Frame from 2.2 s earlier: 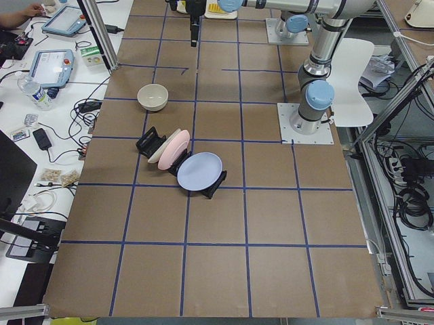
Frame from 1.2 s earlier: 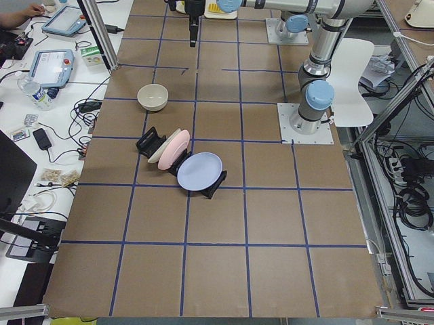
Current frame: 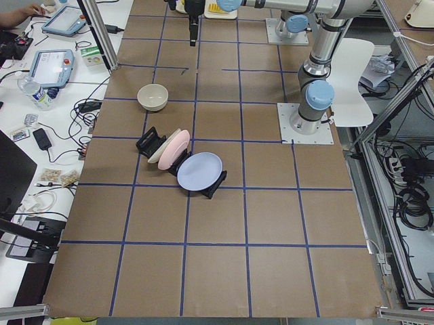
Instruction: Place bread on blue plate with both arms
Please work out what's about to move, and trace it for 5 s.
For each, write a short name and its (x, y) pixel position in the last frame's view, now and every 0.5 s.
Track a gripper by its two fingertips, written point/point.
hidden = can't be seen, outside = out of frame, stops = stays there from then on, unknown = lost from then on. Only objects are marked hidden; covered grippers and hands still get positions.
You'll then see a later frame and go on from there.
robot's left gripper: (193, 46)/(192, 33) (194, 46)/(193, 33) (194, 46)/(193, 33) (194, 47)/(193, 34) (195, 66)/(188, 51) (216, 115)/(200, 101) (218, 159)/(202, 147) (225, 180)/(209, 169) (223, 185)/(210, 175) (219, 185)/(212, 180) (216, 180)/(216, 180)

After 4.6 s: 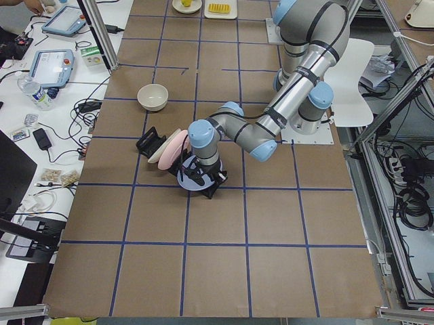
blue plate: (199, 171) (201, 171) (203, 156) (206, 139) (209, 122) (198, 79) (189, 52) (186, 52) (187, 55) (191, 61) (195, 66)
robot's left gripper: (219, 184)/(213, 180) (216, 180)/(216, 180) (217, 177)/(217, 177) (225, 168)/(225, 168) (226, 136)/(226, 136) (202, 78)/(202, 78) (191, 58)/(191, 58) (191, 62)/(191, 62) (188, 68)/(188, 68) (193, 74)/(193, 74) (194, 77)/(195, 76)
robot's right gripper: outside outside outside outside outside (218, 1)/outside (222, 7)/outside (219, 11)/(219, 4) (218, 11)/(217, 7) outside outside

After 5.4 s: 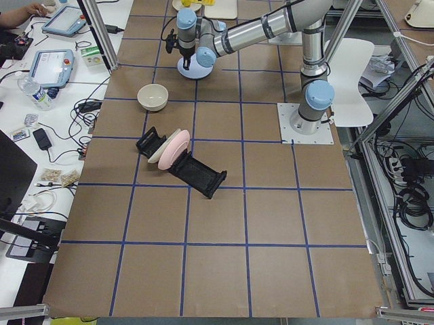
yellow ridged bread: (202, 1) hidden (198, 46) (197, 57) (197, 60) stops
robot's left gripper: (188, 69)/(189, 65) (193, 58)/(193, 49) (199, 55)/(199, 41) (201, 52)/(203, 38) (201, 51)/(203, 37) (199, 52)/(202, 38) stops
robot's right gripper: (201, 1)/outside (197, 26)/(197, 25) (196, 51)/(196, 51) (194, 61)/(194, 60) (192, 61)/(194, 57) (188, 44)/(191, 37) (192, 2)/outside outside stops

